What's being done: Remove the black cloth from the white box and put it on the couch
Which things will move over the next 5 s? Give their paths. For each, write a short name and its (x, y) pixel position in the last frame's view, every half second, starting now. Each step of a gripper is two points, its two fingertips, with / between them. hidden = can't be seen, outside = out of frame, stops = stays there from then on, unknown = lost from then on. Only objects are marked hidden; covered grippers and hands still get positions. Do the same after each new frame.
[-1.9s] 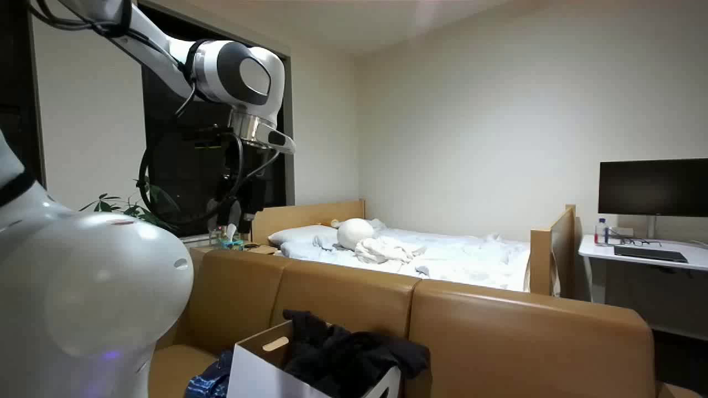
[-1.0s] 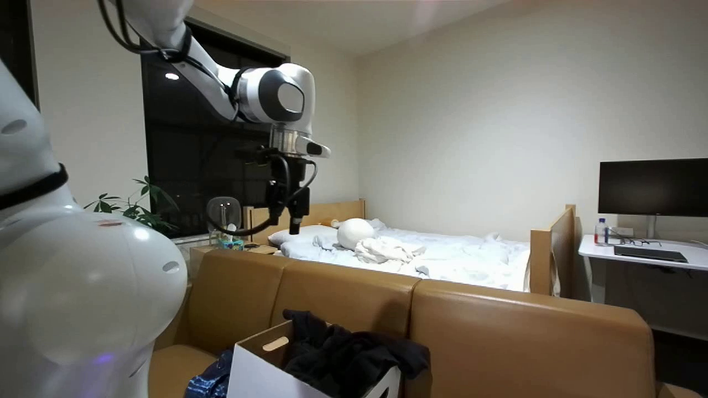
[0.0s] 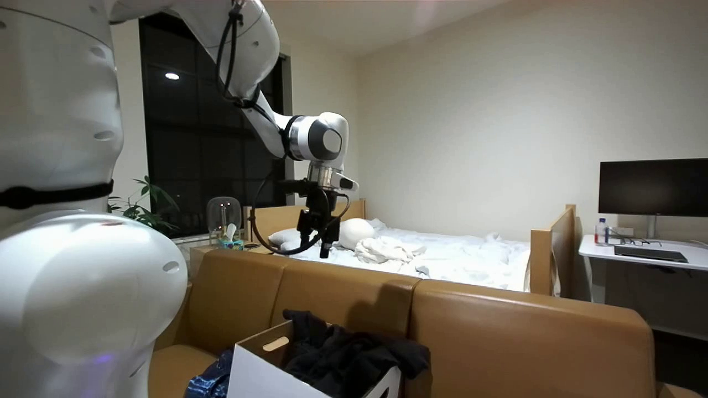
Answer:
black cloth: (350, 358) (350, 358) (350, 358) (349, 359) (348, 361) (348, 361) (339, 356) (322, 341) (314, 328) (316, 324) (323, 330)
gripper: (323, 258)/(305, 251) (347, 309)/(335, 297) (343, 331)/(332, 317) (347, 356)/(341, 344) (340, 380)/(335, 373) (336, 373)/(334, 370) (312, 341)/(310, 340) (291, 289)/(290, 289) (297, 262)/(296, 262) (308, 252)/(307, 250) (313, 247)/(313, 246)

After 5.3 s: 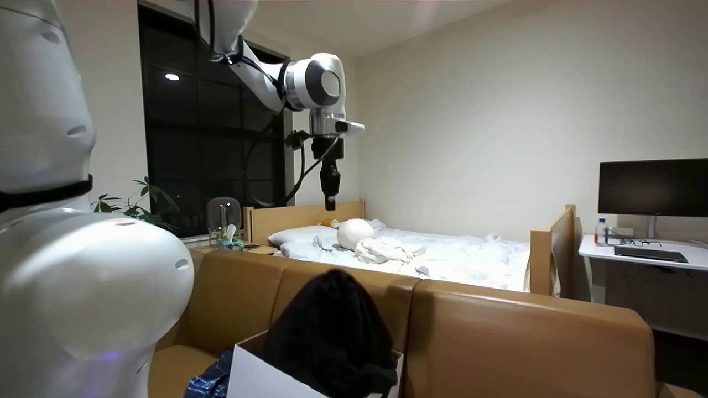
black cloth: (330, 341) (329, 356) (329, 357) (329, 357) (329, 357) (329, 357) (329, 358) (329, 358) (329, 362) (329, 360) (328, 351)
gripper: (331, 210)/(330, 209) (365, 117)/(363, 116) (408, 98)/(404, 99) (362, 179)/(353, 177) (335, 228)/(328, 218) (336, 241)/(329, 232) (332, 308)/(323, 301) (327, 355)/(316, 345) (336, 365)/(328, 358) (328, 348)/(326, 347) (329, 309)/(328, 308)

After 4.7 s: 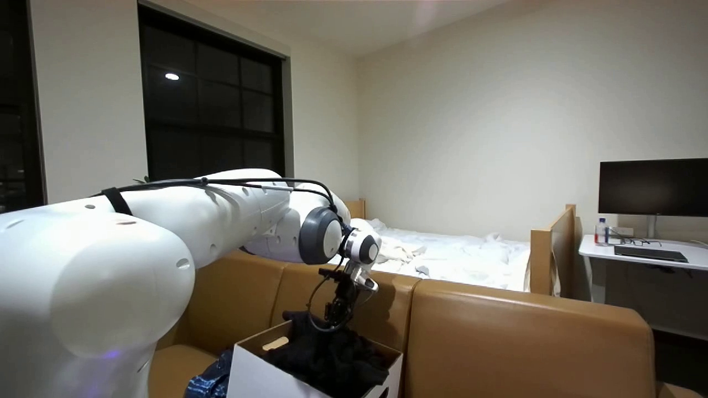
black cloth: (329, 358) (328, 348) (330, 334) (342, 320) (355, 303) (366, 281) (377, 258) (417, 224) (490, 177) (568, 185) (576, 271)
gripper: (327, 339)/(326, 338) (327, 292)/(326, 291) (340, 261)/(338, 261) (354, 237)/(352, 237) (369, 209)/(367, 208) (389, 179)/(387, 177) (383, 169)/(381, 168) (404, 90)/(402, 88) outside outside (526, 97)/(524, 95)

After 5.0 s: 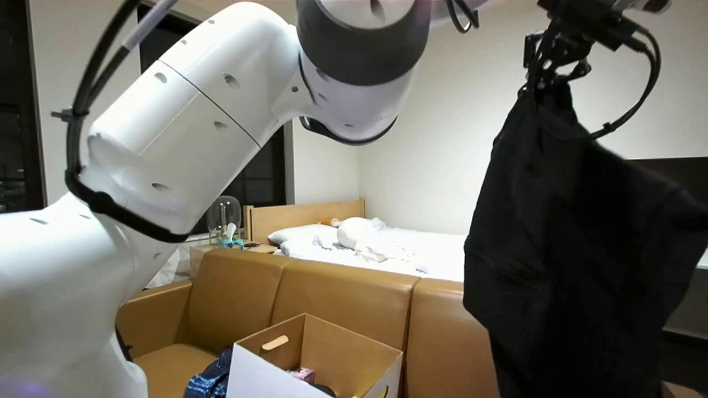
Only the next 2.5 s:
black cloth: (576, 271) (576, 316) (572, 345) (560, 353) (527, 374) (496, 394)
gripper: (526, 97)/(524, 95) (535, 191)/(525, 184) (547, 211)/(517, 194) (574, 220)/(526, 208) (614, 166)/(556, 174) (607, 99)/(548, 114)

